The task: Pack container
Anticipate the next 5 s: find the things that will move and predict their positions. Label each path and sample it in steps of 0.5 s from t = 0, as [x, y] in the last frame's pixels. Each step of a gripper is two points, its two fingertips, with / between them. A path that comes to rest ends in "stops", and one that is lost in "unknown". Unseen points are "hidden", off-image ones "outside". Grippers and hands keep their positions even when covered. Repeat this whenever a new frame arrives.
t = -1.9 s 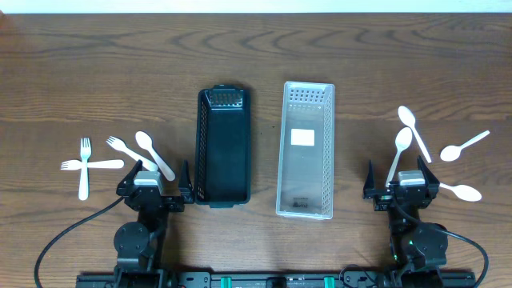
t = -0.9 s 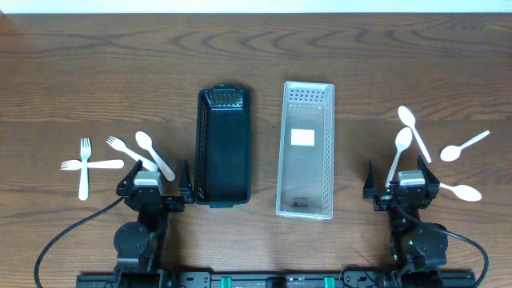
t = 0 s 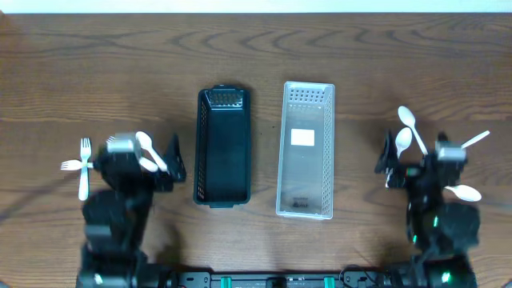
black plastic basket: [223, 146] [223, 146] [223, 146] [223, 146] [231, 148] [242, 150] [246, 150] stops
robot's left gripper: [127, 136]/[174, 134] [125, 105]/[169, 101] [152, 119]/[163, 118] [167, 137]/[168, 137] [201, 142]/[202, 142] [213, 145]/[213, 146] [209, 143]/[210, 144] [146, 118]/[188, 119] [120, 123]/[167, 120] stops
robot's right gripper: [388, 130]/[438, 131] [363, 89]/[409, 85] [370, 109]/[372, 109] [360, 125]/[360, 125] [337, 129]/[337, 129] [323, 130]/[325, 130] [333, 129]/[334, 129] [365, 87]/[409, 87] [404, 102]/[443, 122] [383, 143]/[416, 162] [380, 141]/[413, 158]

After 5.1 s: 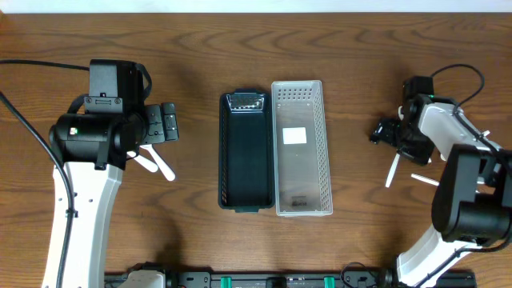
white plastic spoon: [398, 154] [394, 151] [390, 149] [368, 138] [320, 141] [298, 144] stops
robot's right gripper: [379, 142]/[412, 159] [383, 143]/[398, 151] [391, 147]/[391, 147] [366, 95]/[366, 95] [305, 118]/[306, 118] [291, 137]/[309, 135] [369, 77]/[411, 72] [410, 114]/[447, 110] [400, 137]/[431, 133] [404, 137]/[416, 135] [409, 136]/[410, 136]

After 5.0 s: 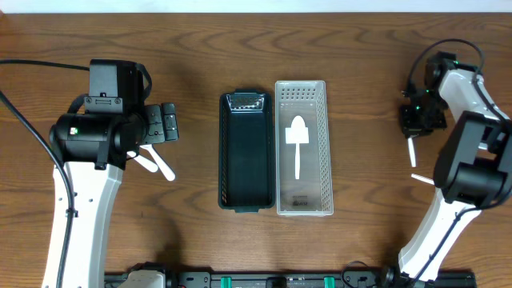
white plastic spoon: [409, 134] [373, 82] [311, 97] [310, 142] stops
robot's right gripper: [408, 136]/[409, 136] [368, 63]/[368, 63] [304, 103]/[304, 103] [298, 131]/[313, 132] [358, 59]/[377, 64] [479, 93]/[499, 117] [473, 140]/[487, 164] [469, 139]/[482, 161] [465, 142]/[477, 163] [467, 152]/[472, 160] [462, 152]/[462, 153]

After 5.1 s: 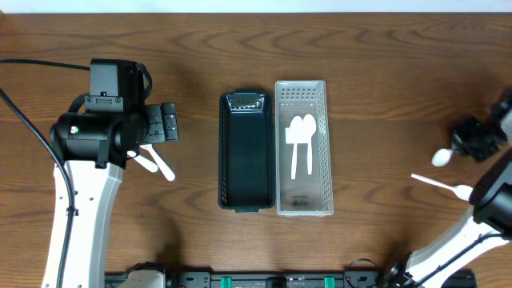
white plastic spoon: [454, 148] [387, 72] [357, 99] [326, 127] [296, 154] stops
white plastic spoon: [450, 188] [450, 188] [450, 188] [450, 188] [450, 188] [450, 188] [450, 188] [450, 188] [450, 188] [442, 174] [429, 152]
robot's right gripper: [453, 148]/[453, 148] [380, 72]/[381, 72] [302, 120]/[303, 119] [291, 142]/[300, 141] [390, 81]/[404, 89] [502, 140]/[505, 168] [471, 164]/[472, 193] [460, 171]/[460, 198] [455, 177]/[454, 201] [455, 186]/[454, 194] [438, 180]/[438, 181]

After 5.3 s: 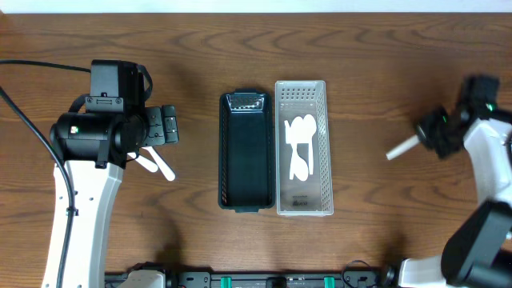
white plastic spoon: [421, 138] [345, 125] [310, 135] [306, 149] stops
white wide-handled spoon: [154, 155] [154, 155] [154, 155] [154, 155] [154, 155] [154, 155] [154, 155] [159, 153] [161, 155] [189, 130] [240, 141]
robot's left gripper: [120, 127]/[167, 123] [120, 127]/[167, 123] [120, 129]/[167, 125] [120, 129]/[167, 126] [98, 134]/[141, 117] [129, 139]/[163, 123] [144, 153]/[176, 137] [152, 150]/[168, 143] [159, 150]/[161, 149] [181, 107]/[182, 107] [247, 129]/[247, 129]
robot's right gripper: [418, 130]/[418, 131] [333, 101]/[333, 101] [297, 141]/[299, 141] [290, 143]/[308, 141] [330, 64]/[367, 65] [368, 58]/[406, 62] [369, 58]/[408, 61] [370, 58]/[407, 61] [376, 57]/[408, 60] [430, 53]/[466, 66] [439, 57]/[475, 71]

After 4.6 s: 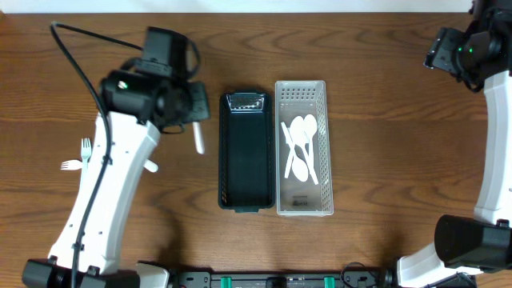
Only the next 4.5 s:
white wide-handled spoon: [196, 123] [250, 146] [242, 155] stops
robot's left gripper: [195, 107]/[196, 107] [251, 136]/[252, 136] [235, 142]/[250, 144] [154, 101]/[199, 97] [83, 144]/[115, 115] [102, 158]/[127, 132] [108, 156]/[132, 130] [111, 149]/[131, 130] [116, 146]/[128, 134] [120, 144]/[124, 139]
robot's right gripper: [436, 54]/[472, 68] [439, 59]/[475, 73] [438, 61]/[474, 75] [437, 65]/[474, 77] [435, 73]/[473, 85] [435, 78]/[472, 90] [434, 80]/[472, 92] stops

